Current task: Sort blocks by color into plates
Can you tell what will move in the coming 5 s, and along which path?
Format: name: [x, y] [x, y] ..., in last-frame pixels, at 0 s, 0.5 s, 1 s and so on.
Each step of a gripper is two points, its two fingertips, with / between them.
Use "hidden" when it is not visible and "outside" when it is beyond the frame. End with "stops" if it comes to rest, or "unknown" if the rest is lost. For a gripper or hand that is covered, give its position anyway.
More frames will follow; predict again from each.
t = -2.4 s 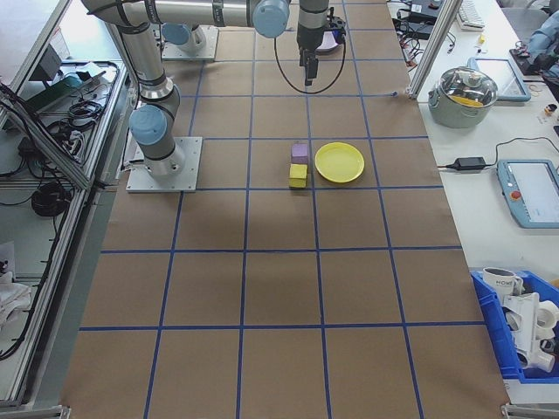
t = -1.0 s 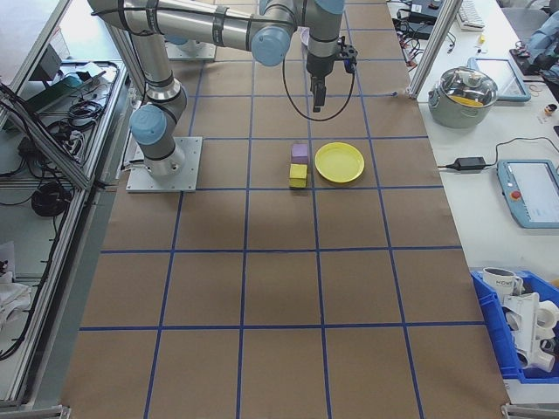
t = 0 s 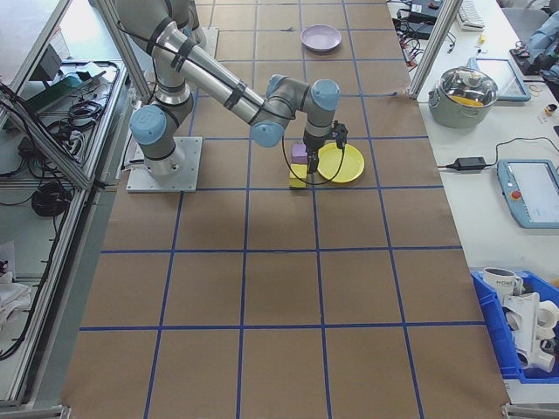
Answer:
yellow block: [298, 175] [298, 175] [304, 171] [315, 164] [326, 156] [333, 155] [336, 158] stops
robot's right gripper: [309, 152]/[310, 172] [304, 162]/[305, 180] [299, 175]/[299, 181] [301, 175]/[301, 181] [322, 160]/[323, 166] [335, 148]/[337, 156] [336, 144]/[341, 161] [335, 142]/[339, 160] [315, 139]/[317, 157] [298, 154]/[298, 159] [296, 154]/[296, 157]

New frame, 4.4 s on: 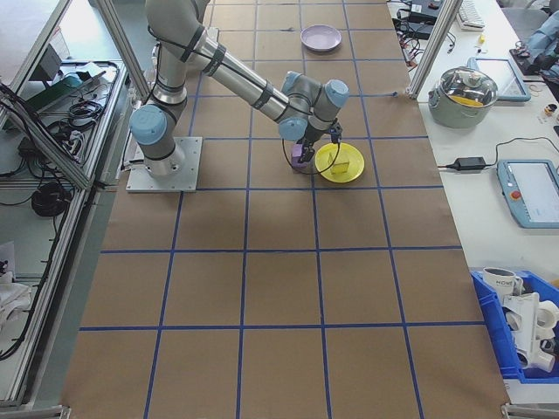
purple block: [300, 155] [300, 155] [298, 125] [296, 95] [293, 75] [290, 76] stops
robot's left gripper: outside outside outside outside outside outside outside outside/[307, 5] [311, 30]/[313, 42] [305, 49]/[307, 61] [299, 59]/[301, 71]
robot's right gripper: [299, 152]/[300, 159] [295, 155]/[296, 157] [294, 134]/[294, 138] [291, 89]/[292, 94] [289, 68]/[291, 76] [285, 64]/[289, 78] [291, 59]/[296, 74] [313, 57]/[314, 74] [304, 54]/[302, 71] [296, 51]/[294, 68] [295, 50]/[293, 67]

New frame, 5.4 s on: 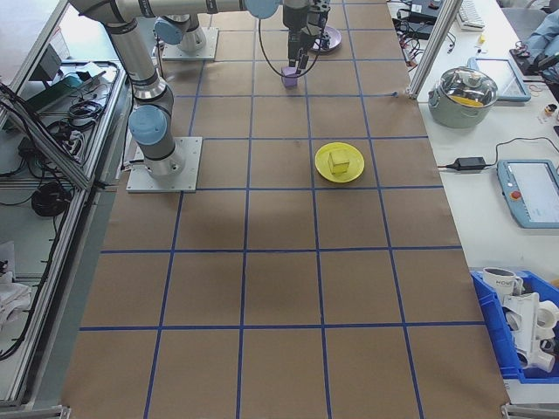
purple block: [289, 77] [289, 75] [290, 74] [291, 71] [304, 43] [314, 26] [319, 29] [323, 32] stops
robot's left gripper: [297, 64]/[299, 76] [295, 69]/[297, 82] [293, 79]/[293, 79] [294, 74]/[294, 74] [305, 44]/[305, 44] [320, 21]/[320, 21] [326, 21]/[326, 29] [327, 20]/[327, 31] [325, 8]/[325, 20] outside/[320, 5] outside/[315, 0]

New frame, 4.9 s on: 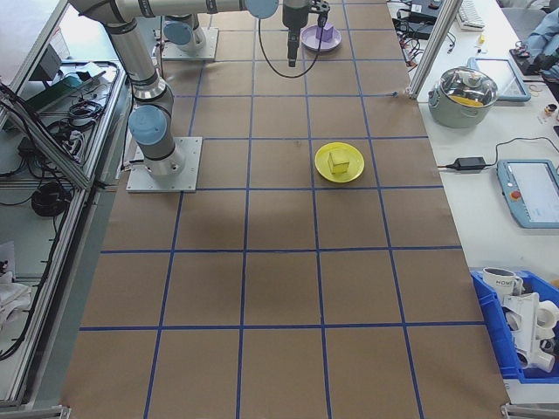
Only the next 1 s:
robot's left gripper: outside/[317, 2] outside outside

